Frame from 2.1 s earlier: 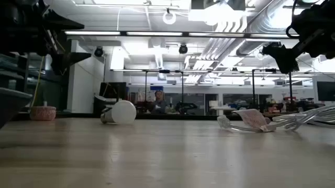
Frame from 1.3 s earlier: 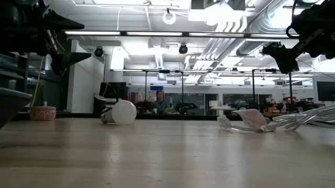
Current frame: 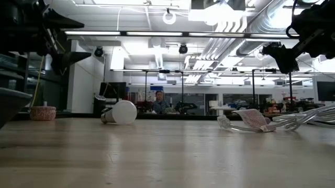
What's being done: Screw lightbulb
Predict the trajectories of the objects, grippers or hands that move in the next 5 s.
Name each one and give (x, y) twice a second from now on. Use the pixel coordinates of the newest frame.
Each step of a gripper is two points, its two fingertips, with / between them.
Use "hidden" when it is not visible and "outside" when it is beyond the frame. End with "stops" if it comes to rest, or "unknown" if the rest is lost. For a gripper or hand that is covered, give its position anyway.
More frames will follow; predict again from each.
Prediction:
lamp with round wooden base and cord: (296, 119) (296, 119) (296, 119) (296, 119) (296, 119) (296, 119) (296, 119) (296, 119) (296, 119) (249, 82) (202, 44)
robot's left gripper: (91, 54)/(84, 28) (102, 39)/(98, 11) outside (156, 9)/outside (150, 12)/outside (149, 24)/outside (148, 30)/(147, 2) (148, 31)/(147, 4) (147, 34)/(146, 7) (142, 23)/outside outside
robot's right gripper: (290, 22)/(264, 51) (290, 22)/(264, 51) outside/(260, 24) outside/(244, 20) outside (288, 15)/(289, 52) outside outside outside outside (192, 37)/(194, 38)

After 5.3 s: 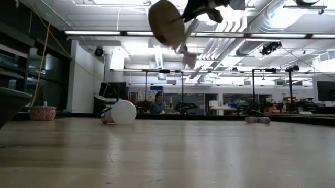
white light bulb: (120, 113) (120, 113) (120, 113) (120, 113) (120, 113) (120, 113) (120, 113) (120, 113) (99, 112) (88, 112) (88, 112)
lamp with round wooden base and cord: (174, 22) (164, 9) (160, 10) (158, 11) (142, 18) (108, 27) (102, 32) (97, 37) (95, 39) stops
robot's left gripper: outside (123, 15)/(133, 1) (136, 7)/outside (142, 7)/(146, 5) (122, 14)/(126, 13) (80, 26)/(86, 26) (73, 30)/(79, 29) stops
robot's right gripper: (181, 19)/(182, 20) (166, 6)/(167, 8) (162, 7)/(163, 9) (162, 6)/(163, 8) outside/(174, 3) outside/(175, 13) (126, 54)/(133, 64) (119, 91)/(129, 93) (114, 103)/(124, 104) (115, 79)/(126, 83) (91, 41)/(99, 58)

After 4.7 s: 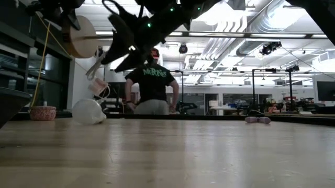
white light bulb: (88, 112) (88, 112) (88, 112) (87, 112) (109, 113) (138, 113) (166, 113) (171, 113) (153, 113) (126, 113) (118, 112)
lamp with round wooden base and cord: (94, 37) (93, 37) (92, 37) (93, 43) (95, 45) (97, 47) stops
robot's left gripper: (74, 30)/(79, 29) (72, 30)/(78, 29) (73, 30)/(79, 29) (78, 35)/(84, 34) (82, 40)/(88, 39) (81, 40)/(87, 39) stops
robot's right gripper: (103, 62)/(114, 69) (90, 41)/(98, 60) (87, 38)/(98, 60) (73, 47)/(91, 61) (59, 77)/(81, 90) (70, 91)/(88, 104) (141, 80)/(148, 89) (162, 59)/(182, 75) (167, 71)/(174, 75) (165, 75)/(180, 79) (155, 67)/(175, 79)

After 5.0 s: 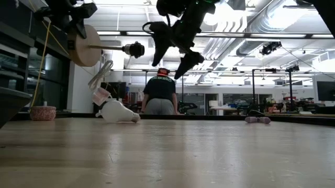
white light bulb: (118, 112) (151, 113) (169, 113) (166, 113) (163, 113) (166, 113) (168, 112) (173, 97) (177, 60) (165, 33) (158, 18)
lamp with round wooden base and cord: (98, 47) (99, 48) (99, 49) (99, 49) (99, 50) (99, 50) (99, 50) (98, 50) (97, 46) (99, 37) (99, 30)
robot's left gripper: (80, 38)/(86, 38) (80, 39)/(86, 39) (81, 39)/(87, 39) (81, 40)/(87, 40) (81, 40)/(87, 40) (81, 40)/(86, 40) (81, 40)/(86, 40) (80, 40)/(85, 40) (84, 32)/(89, 33) (76, 27)/(81, 26) (81, 19)/(85, 18)
robot's right gripper: (155, 67)/(175, 79) (171, 75)/(198, 84) (163, 97)/(190, 104) (176, 126)/(192, 123) (175, 117)/(172, 111) (172, 124)/(157, 116) (174, 126)/(162, 120) (180, 103)/(175, 102) (173, 59)/(173, 70) (154, 21)/(154, 39) (154, 2)/(154, 24)

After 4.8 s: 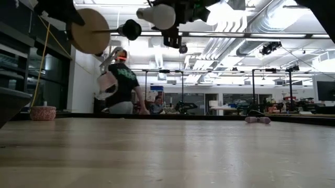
white light bulb: (158, 17) (157, 19) (157, 21) (159, 26) (175, 42) (174, 31) (171, 36) (168, 34) (169, 34) (170, 35) (171, 38)
lamp with round wooden base and cord: (99, 31) (99, 27) (99, 23) (99, 20) (98, 19) (99, 36) (106, 36) (108, 36) (111, 36) (113, 35) (113, 33)
robot's left gripper: (81, 25)/(85, 24) (80, 12)/(84, 12) (81, 12)/(84, 11) (80, 13)/(84, 12) (79, 15)/(83, 14) (82, 34)/(88, 33) (87, 30)/(93, 29) (91, 30)/(97, 29) (92, 30)/(98, 29) (97, 29)/(103, 27) (97, 24)/(103, 23)
robot's right gripper: (153, 4)/(153, 25) (147, 5)/(148, 26) (144, 8)/(146, 28) (158, 22)/(160, 41) (171, 46)/(174, 48) (171, 39)/(174, 33) (168, 43)/(170, 35) stops

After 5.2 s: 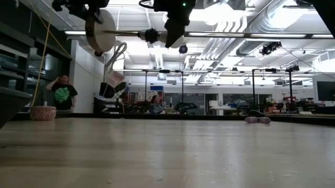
white light bulb: (171, 39) (168, 36) (169, 30) (171, 25) (171, 12) (174, 5) hidden hidden hidden hidden (181, 34)
lamp with round wooden base and cord: (114, 32) (111, 28) (113, 23) (115, 18) (115, 14) (117, 8) (116, 7) (111, 11) (106, 15) (107, 20) (108, 23)
robot's left gripper: (97, 22)/(103, 21) (96, 18)/(102, 19) (95, 15)/(100, 15) (100, 9)/(105, 9) (100, 7)/(105, 6) (101, 3)/(106, 4) outside outside outside (89, 3)/(94, 3) (100, 18)/(105, 18)
robot's right gripper: (166, 47)/(168, 41) (163, 40)/(165, 38) (160, 27)/(162, 36) (161, 18)/(164, 32) (161, 2)/(163, 20) outside/(165, 11) outside outside outside (173, 33)/(178, 36) (176, 44)/(178, 38)

